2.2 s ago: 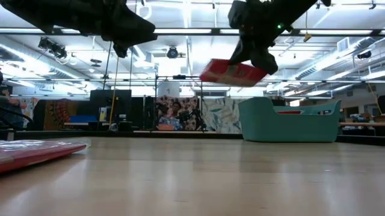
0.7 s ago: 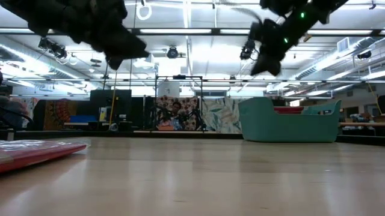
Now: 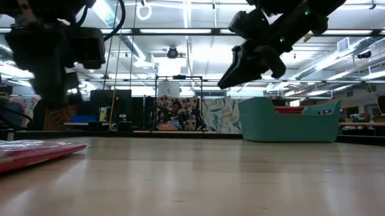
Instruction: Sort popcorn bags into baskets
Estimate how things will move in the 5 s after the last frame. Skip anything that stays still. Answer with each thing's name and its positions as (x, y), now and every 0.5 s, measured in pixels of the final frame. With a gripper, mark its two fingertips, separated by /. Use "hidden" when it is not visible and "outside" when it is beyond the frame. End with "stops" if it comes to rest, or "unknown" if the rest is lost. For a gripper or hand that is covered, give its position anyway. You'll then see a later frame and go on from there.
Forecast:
red popcorn bag: (27, 153) (44, 153) (91, 150) (125, 145) (125, 145) (127, 144) (129, 143) (144, 135) (180, 117) (229, 77) (256, 89)
robot's left gripper: (59, 104)/(52, 89) (3, 157)/outside (136, 140)/(138, 139) (140, 130)/(137, 129) (124, 138)/(122, 139) (118, 139)/(116, 141) (125, 150)/(122, 153) (132, 145)/(130, 147) (143, 104)/(142, 103) (136, 105)/(134, 104) (128, 109)/(125, 106)
robot's right gripper: (219, 86)/(218, 85) (213, 81)/(212, 79) (211, 72)/(210, 71) (216, 77)/(213, 74) (177, 113)/(175, 107) (157, 137)/(150, 124) (165, 146)/(155, 131) (161, 138)/(158, 134) (200, 112)/(198, 111) (237, 76)/(237, 74) (266, 87)/(266, 85)

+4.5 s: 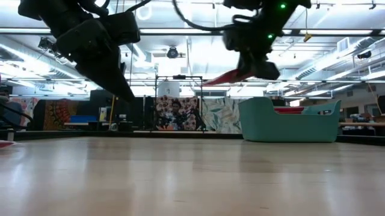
red popcorn bag: (229, 77) (256, 89) (282, 101) (283, 106) stops
red popcorn bag: (2, 144) (2, 144) (2, 144) (2, 144) (2, 144) (4, 145) (31, 147) (65, 147) (65, 147) (75, 146) (79, 145)
robot's left gripper: (136, 105)/(134, 104) (128, 109)/(125, 106) (117, 111)/(114, 105) (84, 91)/(78, 83) (1, 92)/outside outside (60, 143)/(54, 145) (89, 117)/(82, 114) (57, 134)/(49, 137) (74, 147)/(69, 148) (84, 143)/(80, 145)
robot's right gripper: (237, 76)/(237, 74) (266, 87)/(266, 85) (272, 100)/(271, 97) (270, 94)/(268, 89) (253, 76)/(254, 71) (234, 44)/(235, 40) (226, 44)/(225, 40) (207, 81)/(204, 74) (163, 94)/(160, 87) (128, 120)/(124, 110) (121, 150)/(114, 134)

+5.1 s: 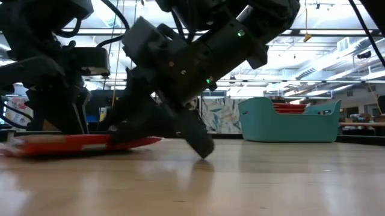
red popcorn bag: (80, 145) (79, 146) (77, 147) (85, 148) (97, 148) (109, 146) (132, 138) (177, 116) (213, 90) (245, 94) (273, 97)
robot's left gripper: (87, 142)/(82, 143) (90, 141)/(85, 142) (92, 121)/(86, 119) (77, 147)/(71, 151) (98, 150)/(92, 153) (113, 155)/(108, 159) (112, 148)/(107, 151) (118, 103)/(114, 100) (116, 101)/(112, 99) stops
robot's right gripper: (114, 149)/(108, 133) (114, 145)/(113, 143) (133, 113)/(133, 112) (137, 122)/(133, 115) (154, 142)/(146, 133) (157, 147)/(146, 136) (159, 142)/(157, 140) (196, 116)/(195, 114) (228, 74)/(227, 73) (260, 76)/(259, 75) (275, 97)/(274, 96)

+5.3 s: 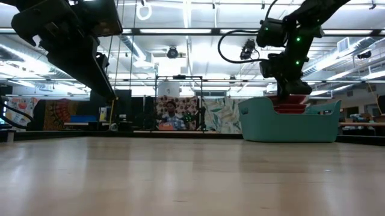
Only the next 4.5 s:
robot's left gripper: (114, 100)/(110, 98) (120, 62)/(114, 57) (114, 73)/(110, 69) (105, 57)/(105, 56) (102, 42)/(102, 42) (104, 38)/(104, 38) (95, 25)/(95, 25) (93, 25)/(92, 24) stops
robot's right gripper: (280, 100)/(279, 98) (273, 86)/(272, 82) (263, 35)/(263, 37) (273, 25)/(272, 30) (277, 38)/(276, 44) (285, 43)/(284, 49) (288, 42)/(287, 45) stops

